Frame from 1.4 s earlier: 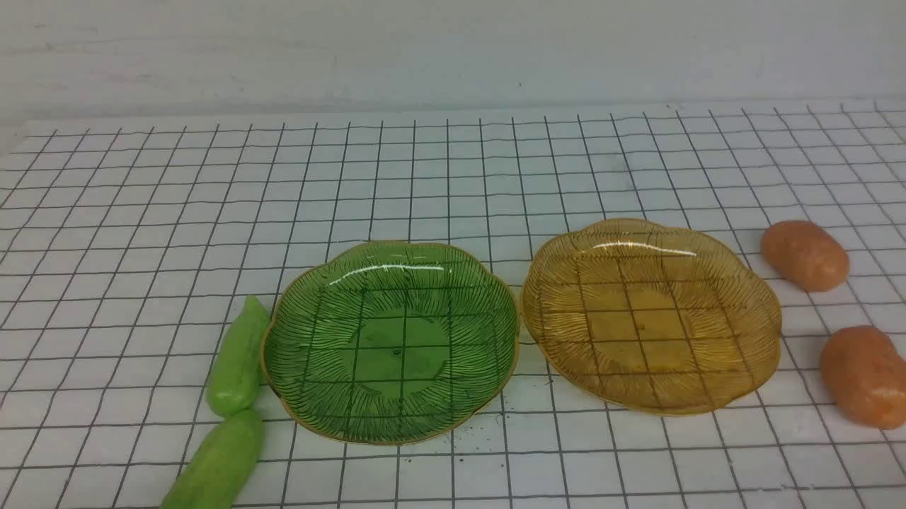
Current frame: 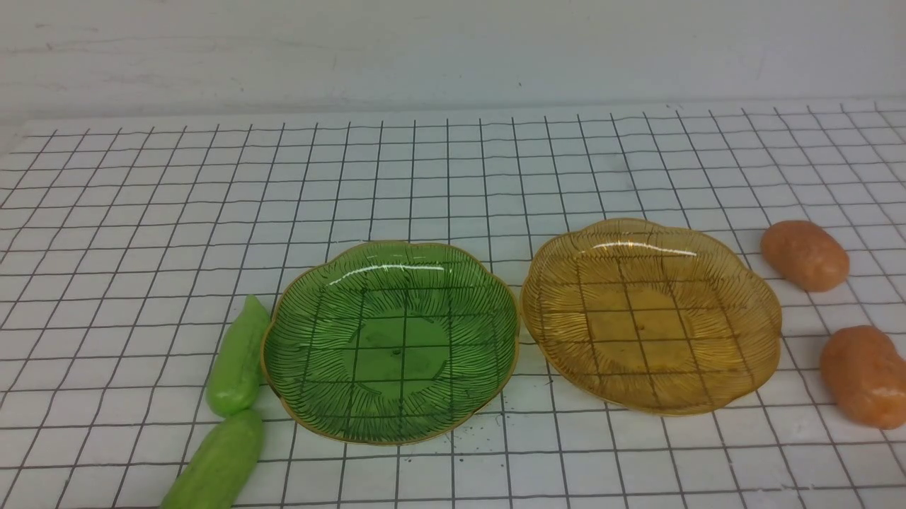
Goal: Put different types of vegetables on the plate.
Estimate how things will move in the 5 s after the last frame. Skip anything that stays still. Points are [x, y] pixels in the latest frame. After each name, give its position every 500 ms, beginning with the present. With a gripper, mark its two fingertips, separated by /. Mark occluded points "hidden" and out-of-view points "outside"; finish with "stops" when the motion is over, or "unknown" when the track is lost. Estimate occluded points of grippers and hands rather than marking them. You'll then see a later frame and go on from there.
brown potato: [866, 376] [866, 376] [866, 376] [867, 376] [868, 377] [869, 378] [807, 316] [713, 297] [691, 338] [697, 341] [684, 338]
robot's left gripper: outside outside [185, 465]/[185, 465] outside outside outside outside outside outside stops
robot's right gripper: outside outside outside outside [878, 346]/outside [844, 383]/outside [887, 328]/outside [693, 303]/[746, 298] [675, 284]/[748, 274] [791, 219]/[864, 216] [778, 247]/[837, 231]

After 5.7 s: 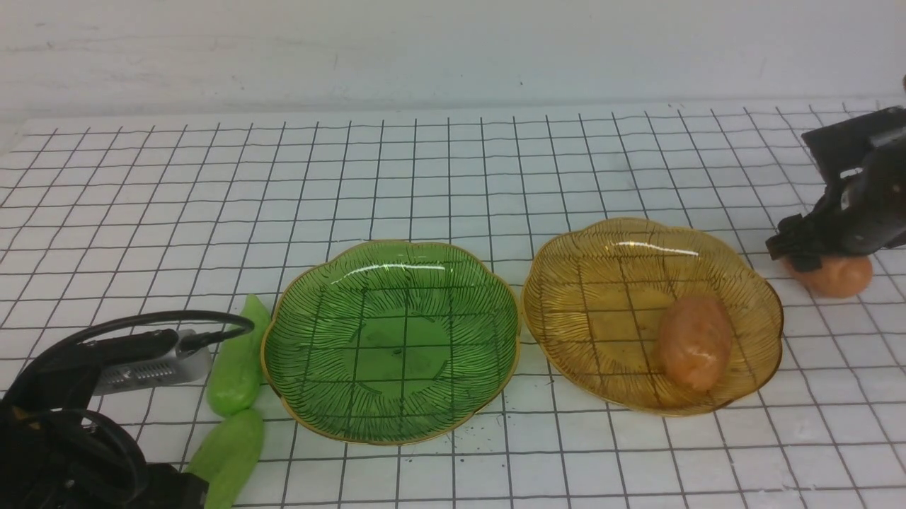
brown potato: [827, 264] [762, 265] [698, 265] [657, 269] [650, 279] stops
green cucumber: [214, 468] [214, 468] [214, 468] [214, 468] [214, 468] [198, 462] [183, 455] [232, 353] [382, 330] [410, 361] [412, 362]
robot's left gripper: outside outside outside outside [157, 473]/[202, 469] [168, 487]/[229, 484] outside [187, 378]/[234, 370] [358, 341]/[409, 336] [232, 285]/[295, 278] [224, 309]/[282, 300]
robot's right gripper: [799, 254]/[852, 238] [800, 211]/[864, 217] [663, 243]/[715, 243] [663, 222]/[728, 222] [744, 208]/[746, 208] [834, 425]/[834, 425] [837, 450]/[837, 450] [833, 437]/[833, 437] [834, 434]/[834, 434] [834, 428]/[834, 428] [832, 425]/[833, 425]

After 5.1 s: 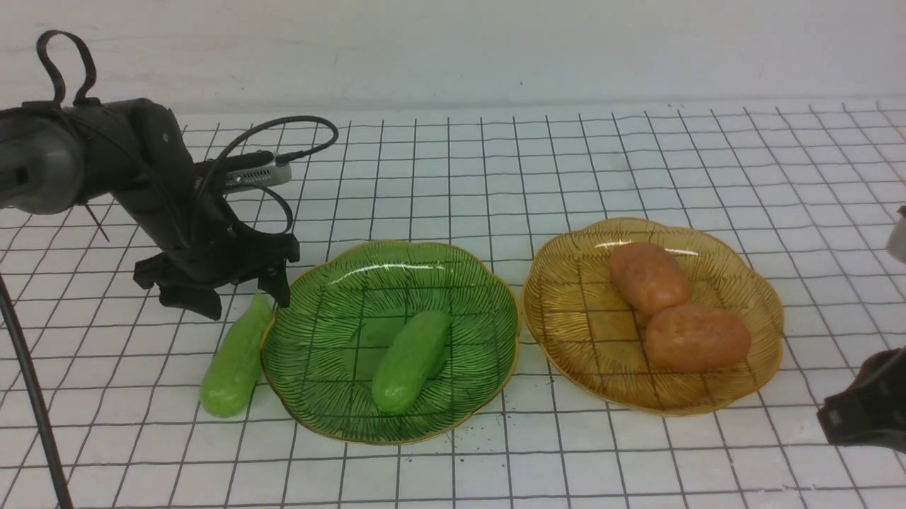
pointed green cucumber: [236, 359] [236, 359] [230, 352] [196, 348] [160, 372] [267, 328] [356, 328] [369, 334] stops
robot's left gripper: [227, 309]/[284, 299] [227, 292]/[285, 282] [184, 298]/[246, 291] [203, 325]/[255, 317] [198, 316]/[208, 315] [298, 240]/[307, 240] [360, 266]/[397, 265] [354, 222]/[385, 222] [366, 217]/[366, 217] [346, 193]/[346, 193] [286, 121]/[286, 121]
robot's right gripper: [832, 425]/[833, 425] [832, 425]/[832, 425] [832, 425]/[832, 425] [832, 425]/[832, 425] [832, 425]/[832, 425] [829, 416]/[830, 416] outside outside outside outside outside

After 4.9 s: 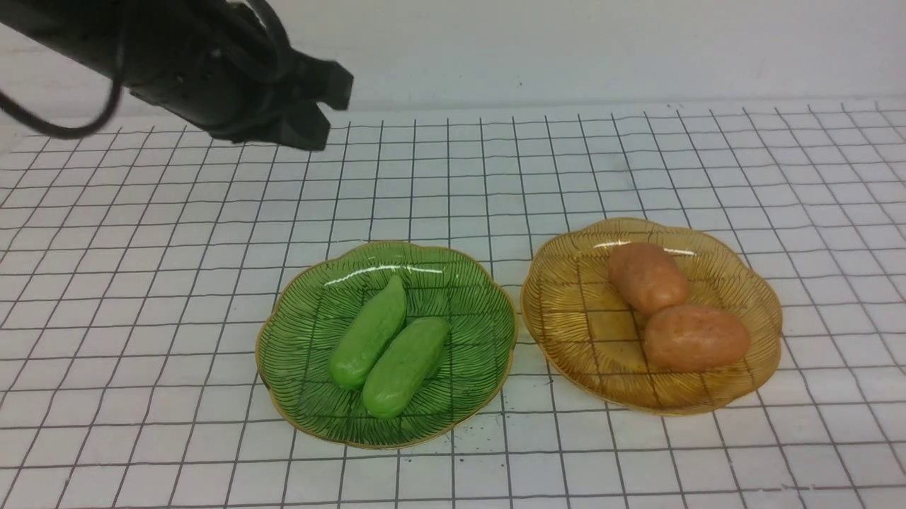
robot's left gripper: [319, 134]/[319, 134] [174, 146]/[174, 146] [42, 149]/[42, 149] [11, 461]/[11, 461] [56, 412]/[56, 412] [104, 423]/[104, 423] [91, 490]/[91, 490] outside outside stops

